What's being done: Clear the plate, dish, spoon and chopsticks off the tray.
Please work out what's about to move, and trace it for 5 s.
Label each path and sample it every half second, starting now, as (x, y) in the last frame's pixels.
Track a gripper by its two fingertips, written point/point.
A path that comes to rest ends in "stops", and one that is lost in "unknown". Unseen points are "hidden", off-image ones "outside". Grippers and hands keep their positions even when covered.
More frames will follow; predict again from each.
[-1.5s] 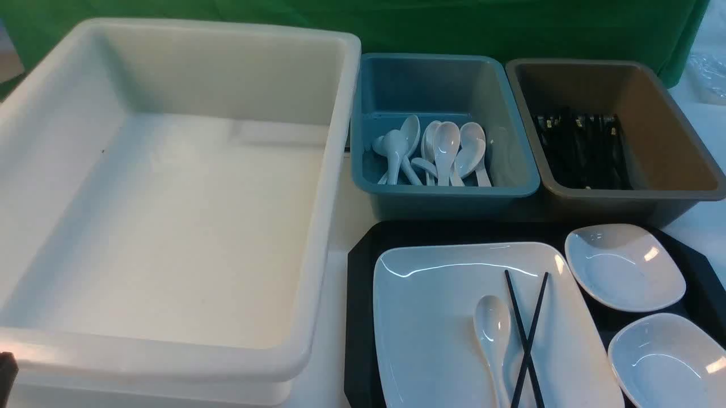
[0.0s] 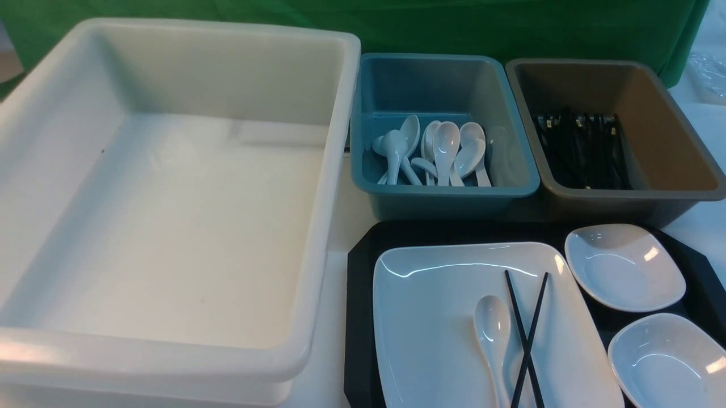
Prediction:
pair of black chopsticks: (526, 346) (526, 346) (526, 346) (526, 346) (526, 346) (532, 345) (548, 337) (605, 253) (630, 169) (625, 126) (615, 130)
robot's left gripper: outside (52, 194)/(53, 194) (271, 239)/(271, 239) (402, 321)/(402, 321) (413, 316)/(413, 316) (413, 314)/(413, 315) (416, 308)/(416, 308) (474, 193)/(474, 193) (511, 15)/(511, 15) (510, 43)/(510, 43) (509, 92)/(509, 92)
robot's right gripper: outside outside (711, 290)/(718, 291) (560, 331)/(598, 330) (513, 346)/(549, 344) (520, 348)/(533, 347) (530, 340)/(537, 339) (564, 236)/(571, 236) (624, 88)/(630, 89) (605, 89)/(610, 92) (618, 68)/(621, 72)

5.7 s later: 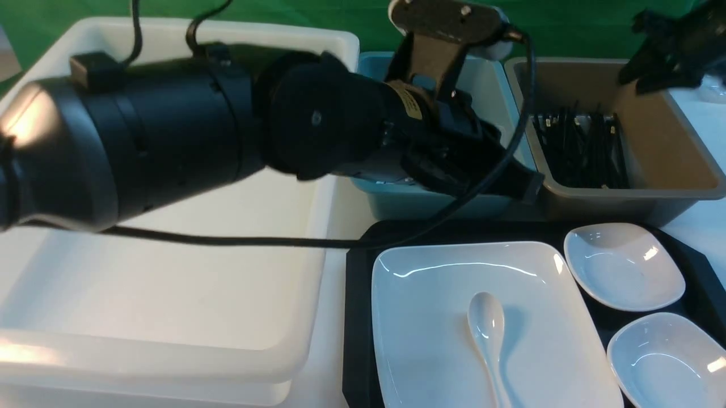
white spoon: (491, 347) (491, 347) (491, 347) hidden hidden hidden (411, 148) (416, 144) hidden hidden (416, 144)
robot's left gripper: (499, 167)/(499, 168) (528, 332)/(528, 332) (494, 373)/(528, 388) (489, 399)/outside (498, 295)/(508, 299) (459, 68)/(468, 69) (417, 101)/(442, 105) (414, 146)/(416, 147) (458, 315)/(458, 315) (535, 279)/(535, 279) (512, 291)/(512, 291)
robot's right gripper: (624, 75)/(639, 84) outside outside outside outside outside outside (721, 174)/outside outside (673, 404)/(696, 392) outside

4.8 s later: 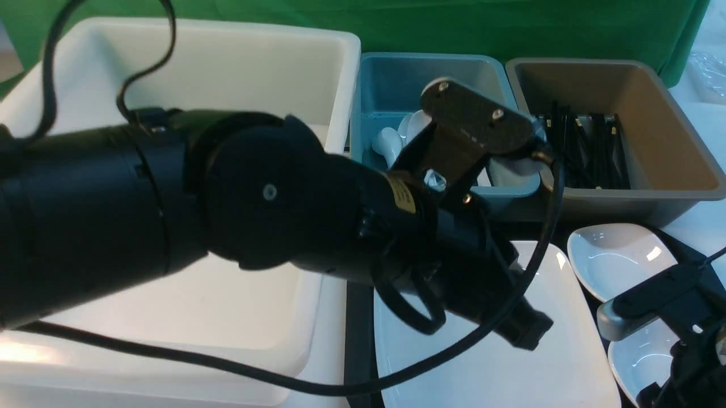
small white dish: (672, 365) (673, 361) (695, 304) (555, 168) (410, 133) (333, 199) (256, 266) (240, 279) stops
robot's left gripper: (520, 278)/(520, 279) (512, 291)/(513, 291) (512, 290)/(513, 290) (366, 103)/(366, 103) outside (37, 108)/(37, 108) (46, 105)/(46, 105) (214, 163)/(214, 163) (391, 267)/(392, 267) (415, 238)/(415, 238) (415, 236)/(415, 236)
robot's right gripper: outside/(693, 405) outside (680, 387)/(686, 384) (610, 166)/(616, 163) (206, 150)/(212, 146) (225, 274)/(232, 264) (244, 259)/(278, 217) (609, 77)/(613, 75) (667, 320)/(706, 298) (607, 320)/(641, 299) (601, 303)/(613, 294)

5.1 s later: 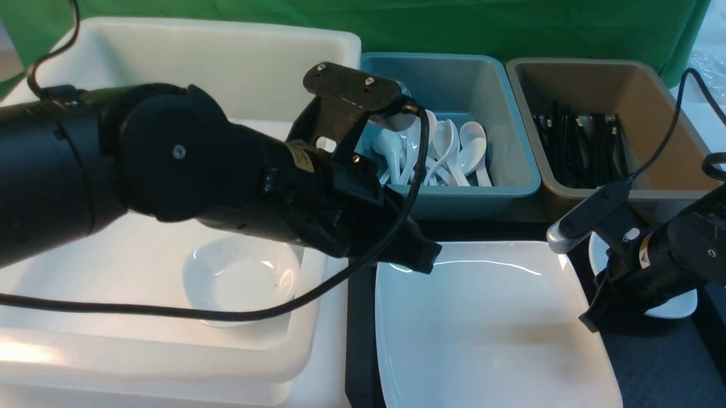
small white dish: (642, 272) (519, 225) (396, 178) (291, 153) (258, 217) (234, 267) (239, 267) stops
large white square plate: (492, 333) (492, 333) (492, 333) (492, 333) (492, 333) (492, 333) (492, 333) (492, 333) (492, 333) (496, 326) (511, 299)
robot's left gripper: (414, 235)/(414, 236) (409, 232)/(409, 232) (341, 136)/(341, 136) (62, 44)/(62, 44) (73, 147)/(73, 147) (98, 230)/(98, 230) (147, 245)/(148, 245) (286, 296)/(286, 296) (328, 315)/(328, 315) stops
robot's right gripper: (602, 302)/(612, 293) (634, 275)/(640, 272) (545, 182)/(550, 178) (237, 159)/(242, 153) (211, 256)/(216, 248) (202, 265)/(231, 237) (393, 106)/(398, 102) (679, 280)/(684, 280) (593, 405)/outside (594, 401)/outside (622, 348)/(630, 351)

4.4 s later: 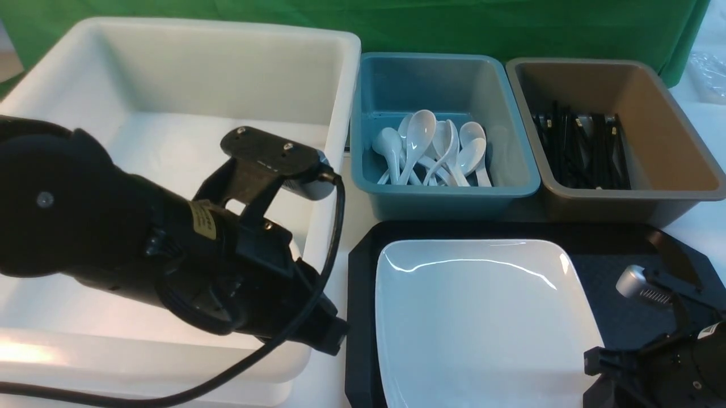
large white square plate: (493, 331) (508, 304) (523, 278) (534, 172) (412, 86) (235, 61) (185, 84) (193, 134) (198, 168) (197, 175) (197, 175)
robot's left gripper: (327, 313)/(328, 313) (324, 317)/(325, 317) (316, 302)/(317, 302) (273, 175)/(273, 175) (106, 87)/(106, 87) (75, 40)/(75, 40) (72, 38)/(72, 38) (71, 38)/(72, 38) (73, 45)/(73, 45) (95, 76)/(95, 76) (218, 96)/(218, 96)
robot's right gripper: (592, 405)/outside (612, 367)/(624, 370) (652, 319)/(658, 320) (692, 180)/(698, 181) (584, 27)/(589, 29) (339, 29)/(344, 31) (286, 89)/(290, 92) (284, 104)/(294, 112) (282, 103)/(294, 114) (403, 37)/(405, 37) outside

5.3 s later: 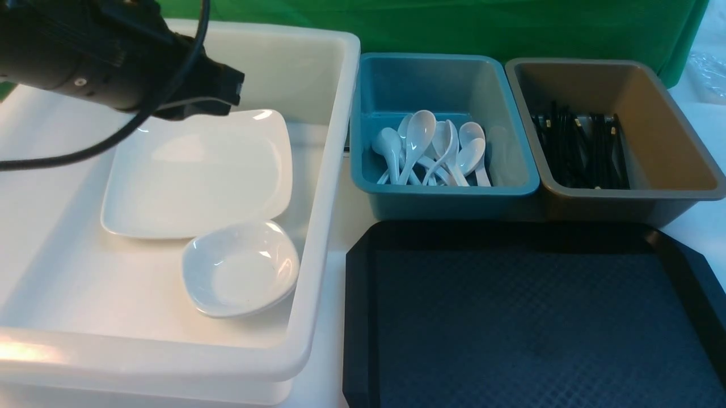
robot's left gripper: (226, 98)/(226, 98) (217, 109)/(218, 109) (85, 132)/(85, 132) outside outside outside stops

